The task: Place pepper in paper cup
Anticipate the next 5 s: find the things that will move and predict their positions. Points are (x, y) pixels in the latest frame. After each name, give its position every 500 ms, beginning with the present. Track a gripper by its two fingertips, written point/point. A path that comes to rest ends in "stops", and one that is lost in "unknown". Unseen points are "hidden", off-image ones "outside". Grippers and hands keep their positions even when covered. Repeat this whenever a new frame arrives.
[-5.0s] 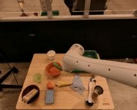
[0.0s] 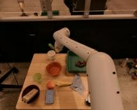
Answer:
robot's right gripper: (57, 51)/(57, 50) (56, 51)/(56, 51) (56, 52)/(56, 51) (56, 52)/(56, 51) (56, 52)/(56, 51) (56, 53)/(56, 51) (56, 54)/(57, 51) (56, 54)/(57, 51) (56, 52)/(56, 52) (54, 51)/(55, 51) (53, 52)/(53, 51)

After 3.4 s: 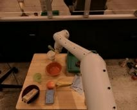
green pepper: (51, 48) (51, 48) (50, 47) (49, 47) (48, 46) (48, 46) (47, 45) (47, 45) (47, 45) stops
robot's right gripper: (56, 54)/(57, 51) (56, 52)/(56, 52) (55, 52)/(55, 51) (53, 51)/(54, 51) (51, 51)/(52, 50) (51, 50)/(51, 50) (50, 50)/(51, 49) (50, 49)/(50, 49) (48, 50)/(49, 49) stops

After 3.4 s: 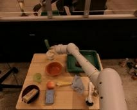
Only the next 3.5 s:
green pepper: (47, 45) (47, 45) (47, 45) (46, 46) (47, 47) (48, 47) (49, 50) (48, 54)
robot's right gripper: (50, 49)/(50, 49) (49, 50)/(49, 49) (48, 50)/(49, 49) (49, 50)/(49, 50) (48, 52)/(50, 49) (47, 55)/(52, 46) (48, 56)/(53, 46) (49, 56)/(54, 46)

